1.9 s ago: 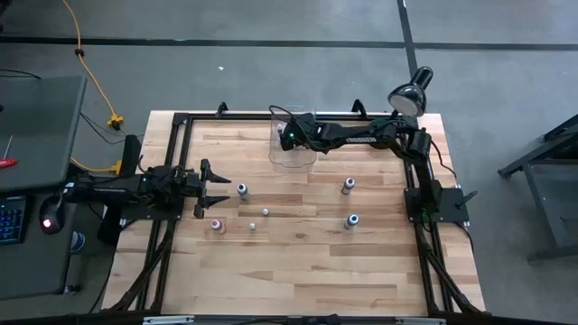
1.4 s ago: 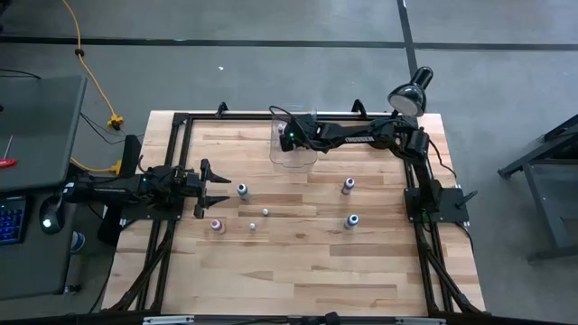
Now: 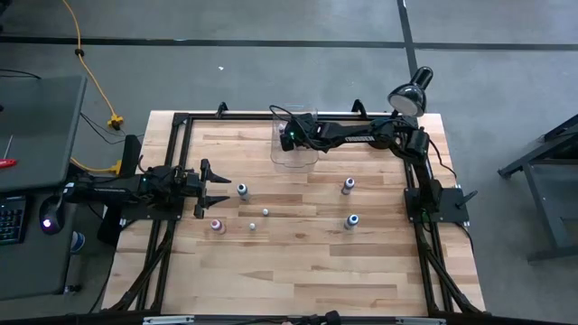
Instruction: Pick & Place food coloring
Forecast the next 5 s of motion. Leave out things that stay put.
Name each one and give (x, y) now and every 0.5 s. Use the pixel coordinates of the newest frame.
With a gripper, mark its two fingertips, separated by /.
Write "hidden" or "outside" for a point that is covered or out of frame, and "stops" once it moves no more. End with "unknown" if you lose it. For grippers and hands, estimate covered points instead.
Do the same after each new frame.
robot's right gripper: (299, 134)/(302, 133) (297, 135)/(304, 133) (295, 132)/(302, 130) (291, 123)/(298, 120) (277, 124)/(283, 118) (259, 158)/(260, 149) (256, 187)/(255, 177) (261, 216)/(259, 205) (251, 229)/(249, 219) stops

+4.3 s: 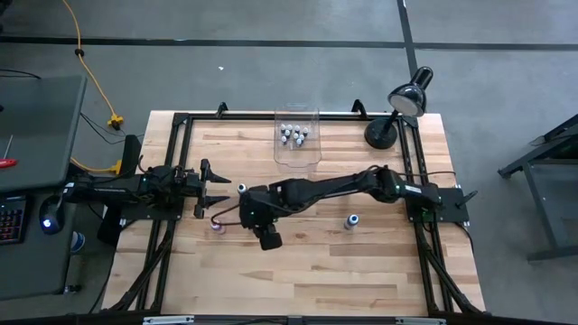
robot's right gripper: (255, 231)/(252, 222) (255, 228)/(253, 220) (255, 230)/(253, 221) (252, 230)/(251, 222) (252, 230)/(251, 221) (252, 228)/(252, 223) (250, 227)/(250, 224) (248, 227)/(248, 225) (251, 214)/(251, 211) (270, 207)/(269, 204) (283, 166)/(284, 163)

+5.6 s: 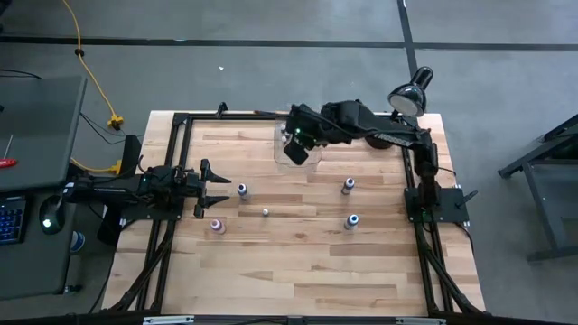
robot's right gripper: (303, 136)/(305, 134) (306, 132)/(308, 131) (306, 131)/(308, 129) (299, 136)/(301, 135) (287, 140)/(289, 139) (285, 143)/(287, 142) (289, 143)/(291, 142) (292, 139)/(294, 137) (291, 138)/(294, 137) (290, 140)/(294, 137) (285, 136)/(292, 133)

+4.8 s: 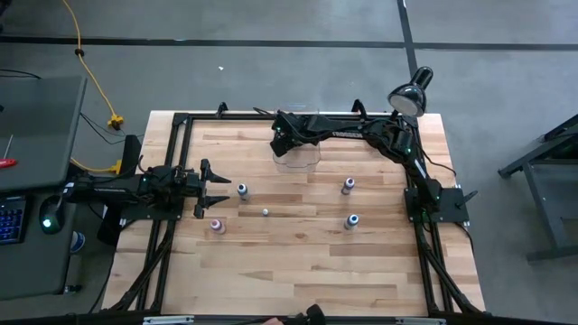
robot's right gripper: (288, 140)/(294, 136) (285, 133)/(292, 128) (281, 132)/(287, 125) (276, 155)/(279, 146) (270, 180)/(271, 169) (256, 205)/(255, 194) (263, 216)/(262, 206) (269, 216)/(269, 206) (266, 220)/(267, 211) (263, 219)/(264, 210) (262, 217)/(263, 209)

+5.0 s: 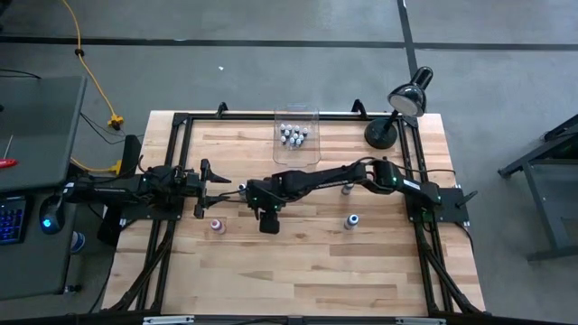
robot's right gripper: (262, 217)/(263, 209) (262, 216)/(263, 209) (263, 216)/(263, 210) (263, 215)/(263, 211) (263, 216)/(263, 213) (262, 207)/(262, 204) (262, 177)/(262, 174) (280, 137)/(281, 135) (303, 131)/(304, 129) (305, 136)/(307, 135) (307, 137)/(309, 135)

